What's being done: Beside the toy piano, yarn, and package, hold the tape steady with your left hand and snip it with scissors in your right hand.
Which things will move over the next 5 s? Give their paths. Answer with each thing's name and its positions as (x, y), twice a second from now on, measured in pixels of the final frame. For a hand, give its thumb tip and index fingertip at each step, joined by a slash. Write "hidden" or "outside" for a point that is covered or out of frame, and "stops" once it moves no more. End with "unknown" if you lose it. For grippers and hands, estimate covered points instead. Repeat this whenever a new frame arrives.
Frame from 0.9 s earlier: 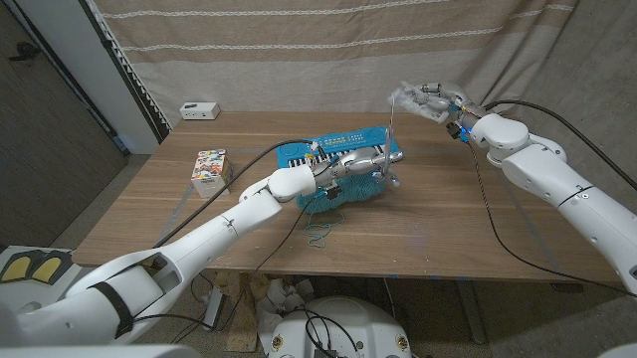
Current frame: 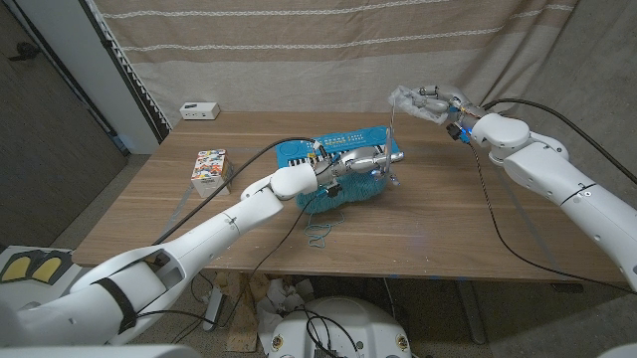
left robot hand: (403, 155)/(395, 181) (403, 158)/(393, 183) (402, 161)/(392, 185) (401, 161)/(390, 184) (401, 161)/(389, 184) (400, 160)/(388, 182) (399, 159)/(387, 180) (400, 162)/(387, 180) (401, 164)/(388, 182) stops

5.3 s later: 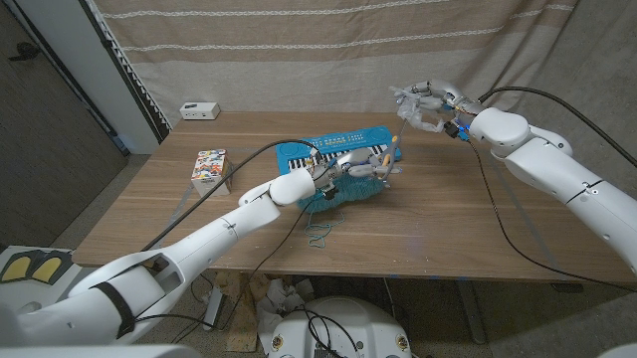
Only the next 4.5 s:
gray and orange scissors: (395, 143) (393, 142) (390, 142) (386, 141) (382, 139) (375, 136) (367, 132) (362, 128) (358, 127) (354, 128)
crumpled translucent tape: (416, 110) (416, 110) (417, 110) (416, 114) (410, 121) (409, 122) (407, 122) (405, 121) stops
left robot hand: (400, 170)/(387, 185) (398, 167)/(386, 182) (395, 164)/(385, 179) (388, 163)/(382, 173) (375, 163)/(377, 156) (368, 160)/(371, 153) (363, 156)/(364, 150) (357, 153)/(357, 146) (353, 151)/(352, 143) (349, 152)/(348, 144)
right robot hand: (404, 113)/(400, 92) (405, 113)/(401, 94) (406, 113)/(401, 95) (403, 116)/(401, 97) (396, 124)/(400, 99) (393, 123)/(400, 99) (391, 122)/(399, 98) (389, 120)/(398, 96) stops

